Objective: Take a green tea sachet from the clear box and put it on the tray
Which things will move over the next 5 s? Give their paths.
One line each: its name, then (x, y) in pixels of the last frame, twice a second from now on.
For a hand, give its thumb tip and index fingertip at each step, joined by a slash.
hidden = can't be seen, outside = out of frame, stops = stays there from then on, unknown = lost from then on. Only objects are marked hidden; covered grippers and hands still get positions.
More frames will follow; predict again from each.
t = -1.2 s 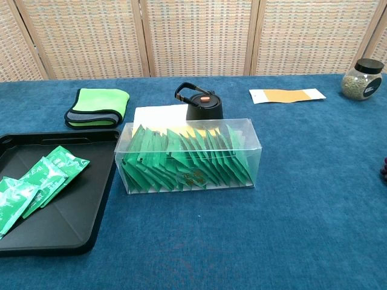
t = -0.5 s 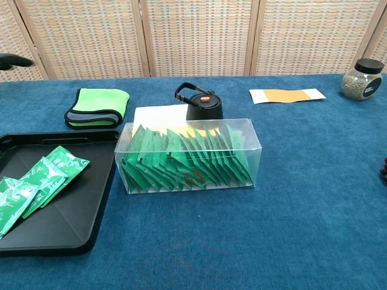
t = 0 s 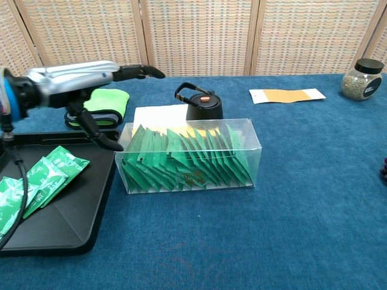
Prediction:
clear plastic box with hinged lid: (189, 156) (189, 156) (189, 156) (189, 154) (190, 148) (190, 140) stops
left robot hand: (123, 149)/(164, 77) (157, 152)/(195, 86) (170, 157)/(204, 92) (176, 150)/(207, 97) (177, 123)/(203, 86) (172, 102)/(194, 69) (164, 89)/(182, 61) (155, 78)/(168, 54) (167, 92)/(183, 75) (184, 114)/(201, 102) (197, 130)/(211, 120)

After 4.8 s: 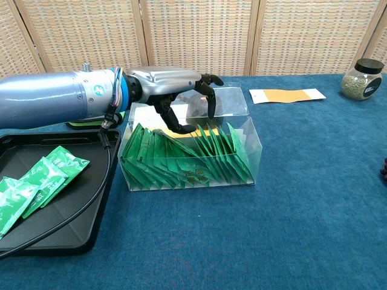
small bunch of green tea sachets: (214, 155) (214, 155) (215, 155) (216, 155) (216, 155) (214, 156) (211, 142) (212, 123) (202, 104) (169, 88) (79, 89)
left robot hand: (196, 129)/(211, 118) (198, 133)/(212, 123) (199, 137)/(213, 127) (204, 141)/(218, 131) (202, 144)/(211, 138) (199, 144)/(200, 139) (197, 132)/(196, 127) (191, 113)/(189, 107) (178, 93)/(174, 88) (143, 78)/(139, 72) (48, 82)/(47, 74)

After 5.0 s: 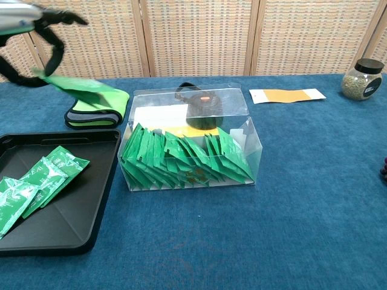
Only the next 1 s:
small bunch of green tea sachets: (79, 89) (27, 138) (38, 197)
left robot hand: (48, 82)/(47, 74) (0, 132)/(0, 124) (0, 166)/(0, 151)

